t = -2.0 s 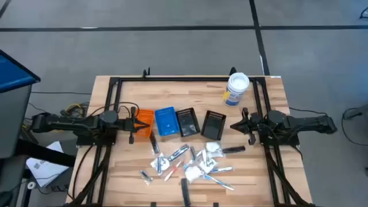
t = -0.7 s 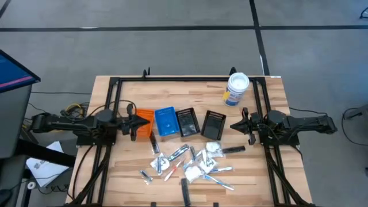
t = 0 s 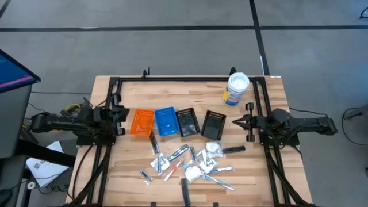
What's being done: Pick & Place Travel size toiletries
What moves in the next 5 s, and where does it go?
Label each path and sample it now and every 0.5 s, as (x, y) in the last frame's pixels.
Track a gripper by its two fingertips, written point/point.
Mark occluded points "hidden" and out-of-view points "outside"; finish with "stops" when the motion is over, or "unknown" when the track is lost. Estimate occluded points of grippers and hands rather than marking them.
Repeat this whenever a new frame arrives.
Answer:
robot's left gripper: (130, 109)/(131, 109) (129, 98)/(129, 98) (142, 120)/(142, 120) (156, 116)/(156, 117) (157, 118)/(157, 118) (163, 126)/(162, 126) stops
robot's right gripper: (232, 121)/(232, 121) (262, 107)/(262, 107) (264, 105)/(264, 105) (238, 114)/(238, 114) (252, 135)/(252, 135) (249, 154)/(250, 152) (239, 152)/(241, 144) (238, 154)/(238, 145) (237, 152)/(237, 147) (236, 146)/(236, 146) (240, 147)/(240, 147)

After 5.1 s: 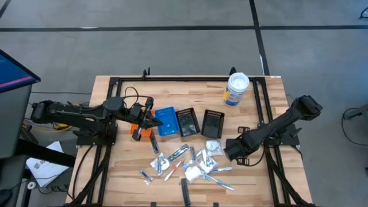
robot's right gripper: (240, 147)/(240, 147) (235, 140)/(235, 140) (241, 151)/(243, 145) (241, 147)/(245, 139) (244, 162)/(247, 154) (241, 170)/(243, 162) (249, 163)/(253, 154) (244, 149)/(247, 141) (245, 157)/(245, 148) stops

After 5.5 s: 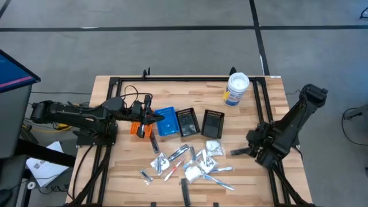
black comb: (241, 151) (241, 151) (241, 151) (241, 151) (239, 151) (237, 150) (235, 151) (232, 149) (223, 136) (214, 115) (215, 122)
robot's left gripper: (165, 118)/(165, 118) (167, 117)/(167, 118) (168, 117)/(168, 117) (168, 117)/(168, 117) (168, 117)/(168, 117) (168, 117)/(168, 117) (168, 117)/(168, 117) (168, 117)/(168, 117) (168, 117)/(168, 117) (167, 116)/(167, 116) (166, 127)/(166, 128)
robot's right gripper: (246, 138)/(249, 133) (247, 149)/(248, 144) (237, 151)/(238, 145) (240, 156)/(241, 149) (240, 157)/(242, 148) (237, 151)/(238, 148) (235, 152)/(236, 150) (233, 150)/(233, 150) (220, 129)/(220, 129) (212, 116)/(212, 116) (213, 122)/(213, 122)

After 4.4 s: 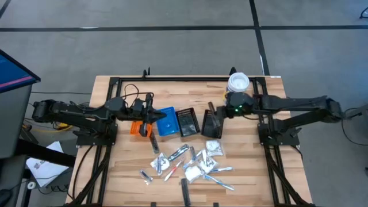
black comb: (213, 114) (215, 121) (215, 125) stops
robot's left gripper: (167, 115)/(167, 115) (166, 126)/(166, 126) (166, 128)/(165, 128) (165, 127)/(165, 127) (165, 127)/(165, 128) (166, 129)/(166, 129) (176, 141)/(176, 142) (180, 144)/(180, 148) (177, 151)/(177, 155) (176, 156)/(176, 159) (178, 158)/(179, 160)
robot's right gripper: (214, 114)/(214, 114) (211, 121)/(211, 121) (216, 124)/(216, 124) (215, 123)/(218, 123) (206, 122)/(210, 120) (207, 139)/(209, 135) (209, 154)/(210, 150) (206, 157)/(207, 152) (195, 160)/(195, 155) (191, 153)/(193, 148) (192, 155)/(193, 151)

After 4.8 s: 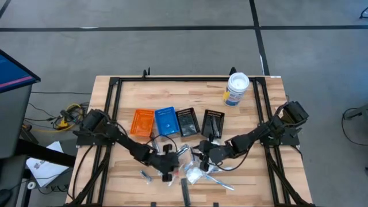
robot's left gripper: (179, 163)/(179, 165) (178, 153)/(179, 159) (177, 151)/(178, 160) (177, 155)/(177, 159) (178, 154)/(178, 154) (179, 153)/(179, 153) (171, 148)/(171, 148) (175, 150)/(176, 156) (176, 147)/(178, 157) (175, 150)/(176, 156) (175, 158)/(175, 158)

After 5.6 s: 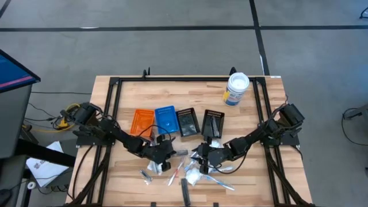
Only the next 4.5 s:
robot's left gripper: (176, 153)/(176, 153) (175, 149)/(175, 149) (175, 150)/(175, 150) (172, 152)/(172, 156) (169, 150)/(170, 158) (172, 148)/(173, 157) (172, 151)/(173, 158) (173, 154)/(173, 158) (173, 156)/(173, 156) (170, 155)/(170, 155)
robot's right gripper: (191, 158)/(192, 152) (190, 156)/(192, 151) (190, 156)/(192, 151) (190, 158)/(191, 153) (184, 161)/(185, 153) (181, 159)/(183, 149) (182, 157)/(184, 147) (185, 158)/(187, 147) (187, 159)/(188, 149) (188, 161)/(189, 151)

